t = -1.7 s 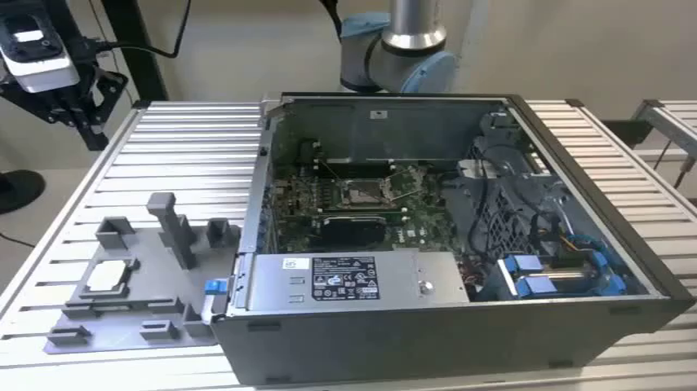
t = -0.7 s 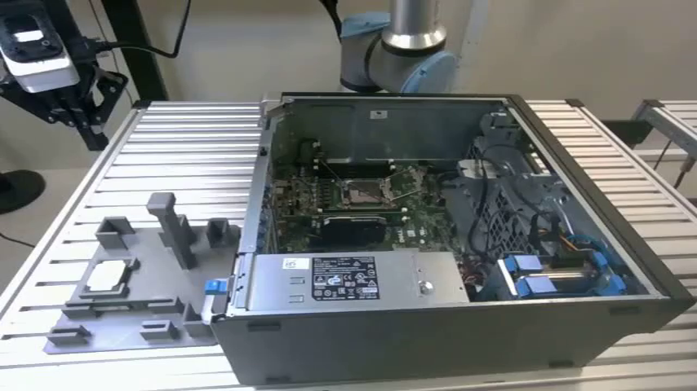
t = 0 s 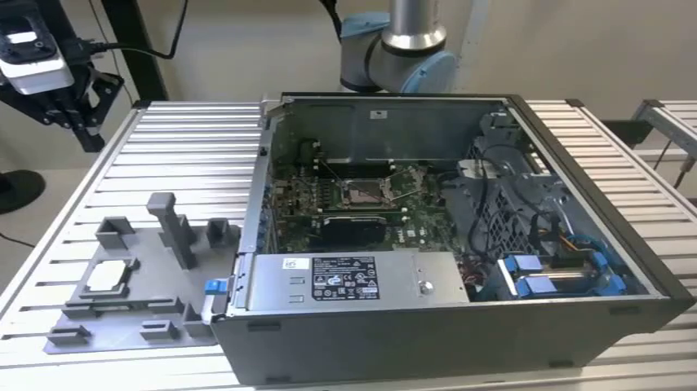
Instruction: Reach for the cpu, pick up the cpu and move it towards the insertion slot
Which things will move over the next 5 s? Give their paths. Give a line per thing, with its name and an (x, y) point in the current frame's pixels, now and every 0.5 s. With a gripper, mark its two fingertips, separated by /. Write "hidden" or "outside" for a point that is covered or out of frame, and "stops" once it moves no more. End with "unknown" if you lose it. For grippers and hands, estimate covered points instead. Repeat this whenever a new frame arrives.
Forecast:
gripper: (94, 143)/(94, 143) (85, 149)/(85, 149) (75, 156)/(75, 156) (67, 164)/(67, 164) (67, 165)/(67, 165) (101, 156)/(20, 157) (101, 156)/(20, 157) (101, 156)/(20, 157) (101, 156)/(20, 157) (102, 159)/(21, 159) (105, 164)/(25, 165)

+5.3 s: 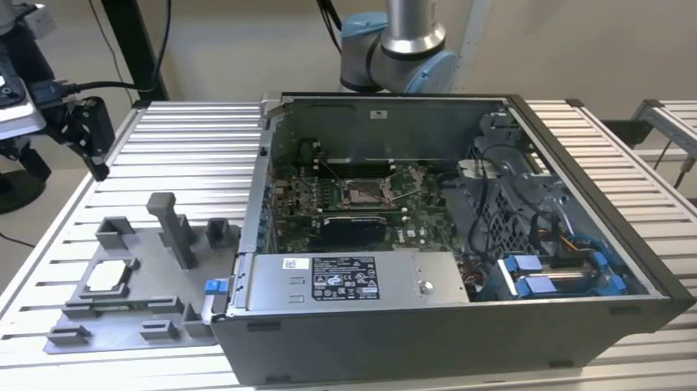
gripper: (107, 168)/(28, 168) (108, 173)/(30, 173) (109, 177)/(32, 177) (111, 180)/(35, 182) (111, 181)/(35, 182) (113, 185)/(37, 186) (115, 190)/(41, 191) (117, 194)/(43, 194) (118, 196)/(45, 197) (120, 200)/(48, 201) (120, 203)/(49, 204)

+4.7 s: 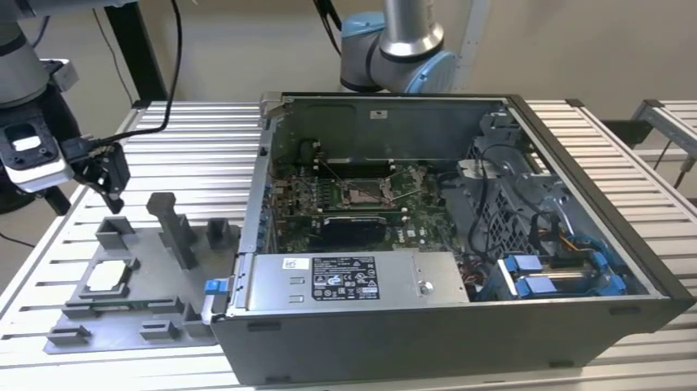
gripper: (120, 201)/(48, 202) (120, 205)/(48, 206) (119, 214)/(47, 215) (119, 222)/(48, 223) (120, 231)/(49, 233) (121, 237)/(51, 239) (124, 243)/(54, 245) (124, 249)/(55, 251) (123, 254)/(55, 256) (124, 259)/(56, 261) (126, 263)/(59, 265)

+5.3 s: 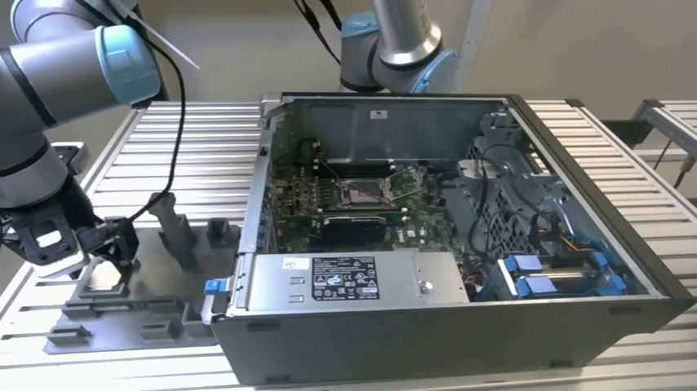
silver square CPU: (107, 275) (107, 275) (107, 275) (106, 275) (105, 275) (103, 273) (100, 270) (96, 266) (93, 263) (89, 259) (85, 255)
gripper: (126, 264)/(60, 267) (128, 267)/(62, 269) (128, 268)/(63, 271) (129, 269)/(63, 271) (129, 269)/(64, 271) (100, 275)/(100, 275) (100, 275)/(100, 275) (97, 270)/(97, 270) (92, 263)/(92, 263) (89, 259)/(89, 259) (86, 255)/(86, 255)

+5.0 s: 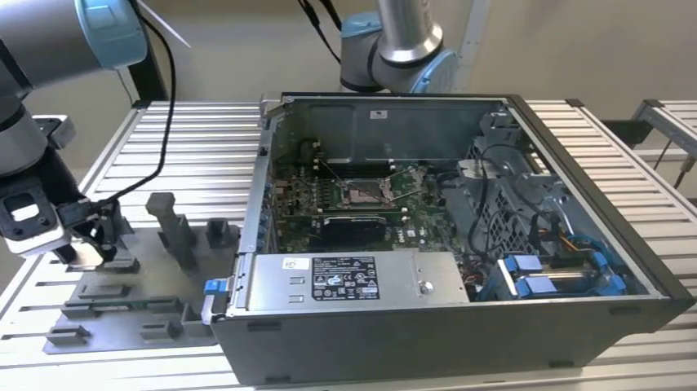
silver square CPU: (85, 255) (83, 253) (80, 250) (77, 246) (74, 242) (70, 237) (65, 233) (61, 228) (53, 218) (45, 209) (37, 199)
gripper: (86, 255)/(86, 255) (83, 251)/(83, 251) (83, 251)/(83, 251) (81, 249)/(81, 249) (77, 243)/(77, 243) (74, 238)/(74, 238) (69, 232)/(69, 232) (64, 225)/(64, 225) (58, 218)/(58, 218) (51, 207)/(51, 207) (45, 199)/(45, 199)

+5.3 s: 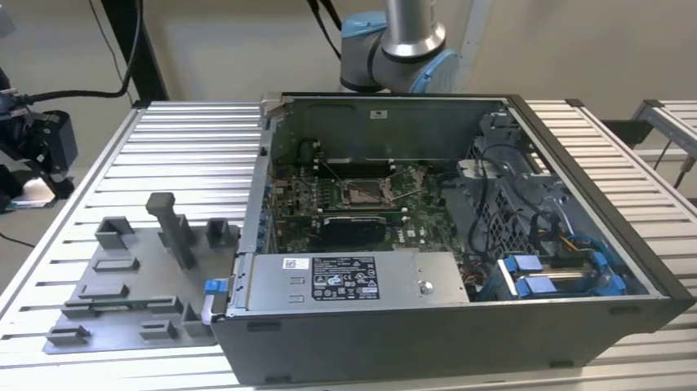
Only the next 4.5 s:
silver square CPU: (33, 193) (26, 185) (19, 176) (18, 172) (21, 172) (35, 171) (50, 171) (65, 170) (80, 169) (96, 168)
gripper: (41, 193)/(41, 193) (33, 182)/(33, 182) (27, 174)/(27, 174) (25, 171)/(25, 171) (28, 171)/(28, 171) (44, 171)/(44, 171) (59, 171)/(59, 171) (73, 171)/(73, 171) (89, 171)/(89, 171) (104, 171)/(104, 171)

